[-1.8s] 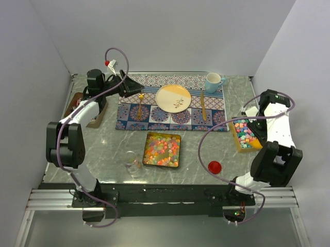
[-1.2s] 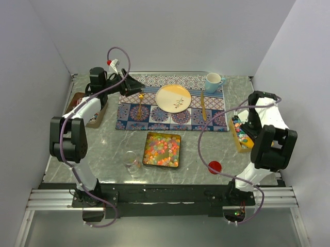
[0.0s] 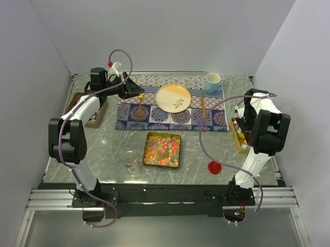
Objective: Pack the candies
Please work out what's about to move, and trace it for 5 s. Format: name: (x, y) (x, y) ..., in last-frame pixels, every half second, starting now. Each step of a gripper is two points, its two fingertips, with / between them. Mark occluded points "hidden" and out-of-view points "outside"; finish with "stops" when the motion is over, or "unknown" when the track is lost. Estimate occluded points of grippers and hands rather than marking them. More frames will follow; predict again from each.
yellow plastic scoop: (244, 135) (245, 136) (245, 136) (246, 136) (246, 135) (248, 134) (251, 132) (250, 120) (229, 104) (193, 112) (162, 128)
robot's left gripper: (139, 94)/(144, 91) (137, 98)/(143, 95) (137, 101)/(143, 98) (137, 101)/(143, 99) (141, 102)/(147, 101) (141, 102)/(148, 100) (142, 101)/(149, 100) (143, 103)/(149, 101) (132, 93)/(139, 92) (101, 92)/(111, 89) (82, 98)/(96, 93)
robot's right gripper: (248, 143)/(253, 142) (245, 141)/(249, 140) (243, 140)/(247, 140) (241, 139)/(245, 139) (243, 139)/(247, 139) (244, 143)/(248, 143) (248, 142)/(252, 142) (245, 134)/(249, 134) (225, 112)/(229, 110) (193, 122)/(194, 119) (169, 136)/(168, 132)

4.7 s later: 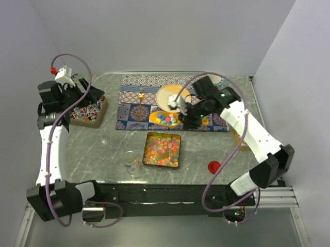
yellow plastic scoop: (178, 120) (154, 133) (150, 137) (147, 139) (147, 142) (147, 142) (146, 141) (151, 127) (151, 111) (156, 112) (175, 119)
robot's left gripper: (92, 95)/(104, 91) (77, 102)/(92, 95) (81, 109)/(95, 102) (83, 110)/(97, 103) (84, 110)/(98, 103) (86, 110)/(99, 103) (87, 110)/(100, 103) (99, 109)/(109, 104) (124, 107)/(124, 107) (127, 108)/(127, 108) (109, 96)/(114, 94)
robot's right gripper: (183, 129)/(183, 124) (163, 136)/(162, 132) (160, 140)/(159, 136) (162, 137)/(160, 133) (161, 139)/(159, 135) (160, 139)/(158, 135) (161, 136)/(159, 132) (161, 123)/(159, 119) (159, 116)/(159, 112) (152, 117)/(153, 112) (191, 127)/(190, 122)

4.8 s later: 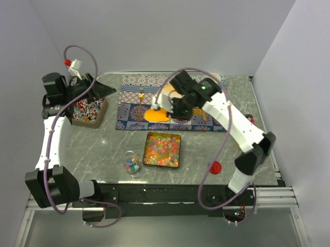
yellow plastic scoop: (173, 114) (180, 130) (172, 138) (167, 143) (163, 147) (162, 152) (162, 151) (164, 145) (157, 121) (145, 137) (144, 136)
robot's left gripper: (112, 91)/(116, 90) (108, 105)/(114, 102) (106, 109)/(113, 106) (105, 109)/(113, 107) (105, 109)/(112, 107) (105, 111)/(113, 108) (101, 110)/(108, 105) (95, 108)/(102, 103) (92, 108)/(100, 102) (90, 110)/(99, 103) (89, 110)/(98, 104)
robot's right gripper: (180, 120)/(180, 116) (195, 129)/(194, 125) (192, 129)/(190, 125) (188, 130)/(186, 127) (179, 137)/(177, 134) (175, 143)/(172, 140) (175, 148)/(172, 145) (176, 146)/(174, 143) (168, 118)/(166, 114) (160, 130)/(157, 127) (160, 126)/(157, 123)

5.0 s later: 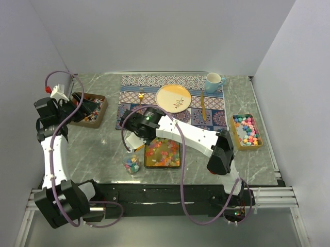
yellow plastic scoop: (144, 136) (146, 135) (144, 134) (145, 129) (160, 110) (193, 91) (205, 90) (209, 90) (214, 92) (220, 94) (221, 91)
gold tin of translucent star candies: (162, 151) (162, 151) (162, 151) (162, 151) (162, 151) (162, 151) (162, 151) (163, 152) (178, 153) (186, 150) (187, 150)
robot's left gripper: (89, 110)/(98, 104) (87, 110)/(97, 105) (85, 111)/(96, 105) (86, 113)/(97, 107) (112, 118)/(112, 118) (131, 129)/(138, 133) (141, 137)/(150, 140) (152, 139)/(152, 139) (168, 142)/(168, 142) (171, 139)/(175, 139) (162, 118)/(177, 119)
robot's right gripper: (160, 126)/(157, 123) (157, 126)/(154, 123) (156, 123)/(152, 120) (152, 120)/(148, 117) (178, 113)/(178, 109) (198, 103)/(201, 100) (209, 103)/(212, 100) (211, 103)/(214, 100) (217, 106)/(221, 103) (222, 108)/(225, 106) (225, 107)/(229, 105)

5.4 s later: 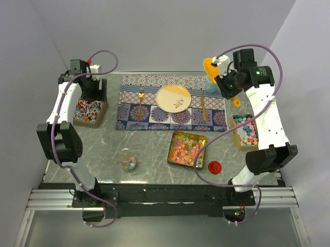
yellow plastic scoop: (221, 81) (219, 82) (218, 82) (216, 83) (213, 84) (213, 86) (212, 86) (211, 86) (210, 87) (197, 87) (162, 102)
brown tin of lollipops: (86, 110) (86, 110) (86, 112) (90, 125) (105, 132) (120, 139) (131, 142) (135, 144) (138, 144) stops
clear round jar: (128, 161) (128, 161) (128, 161) (128, 161) (128, 161) (129, 161) (136, 166) (140, 169) stops
robot's left gripper: (93, 100)/(107, 101) (95, 111)/(103, 112) (100, 119)/(100, 119) (97, 137)/(97, 137) (104, 145)/(105, 145) (113, 156)/(113, 156) (121, 160)/(121, 160) (128, 163)/(128, 163) (134, 149)/(132, 161) (112, 129)/(118, 141) (122, 89)/(128, 88)
robot's right gripper: (223, 96)/(227, 93) (221, 96)/(225, 94) (220, 96)/(223, 94) (218, 97)/(221, 94) (216, 98)/(219, 95) (216, 99)/(219, 97) (216, 100)/(219, 97) (215, 100)/(218, 97) (214, 100)/(217, 98) (201, 100)/(204, 97) (168, 114)/(169, 110)

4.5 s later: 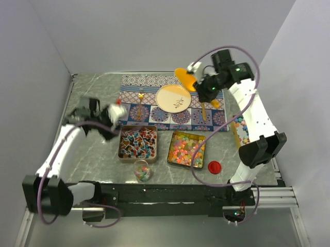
yellow plastic scoop: (196, 87) (160, 103) (154, 108) (154, 108) (151, 105) (152, 104) (156, 108) (156, 106) (157, 106) (165, 110) (159, 121)
robot's left gripper: (111, 124)/(119, 135) (123, 91)/(129, 89) (129, 105)/(132, 100) (128, 101)/(130, 96) (129, 102)/(131, 98) (131, 101)/(131, 101) (133, 106)/(133, 106) (133, 105)/(133, 105) (134, 106)/(134, 106) (106, 118)/(109, 112) (115, 157)/(115, 157)
robot's right gripper: (199, 101)/(201, 98) (167, 114)/(168, 110) (163, 117)/(164, 112) (164, 117)/(165, 113) (160, 113)/(161, 109) (160, 113)/(161, 108) (166, 111)/(167, 102) (165, 114)/(167, 106) (164, 112)/(164, 107) (176, 109)/(174, 105) (167, 114)/(163, 111)

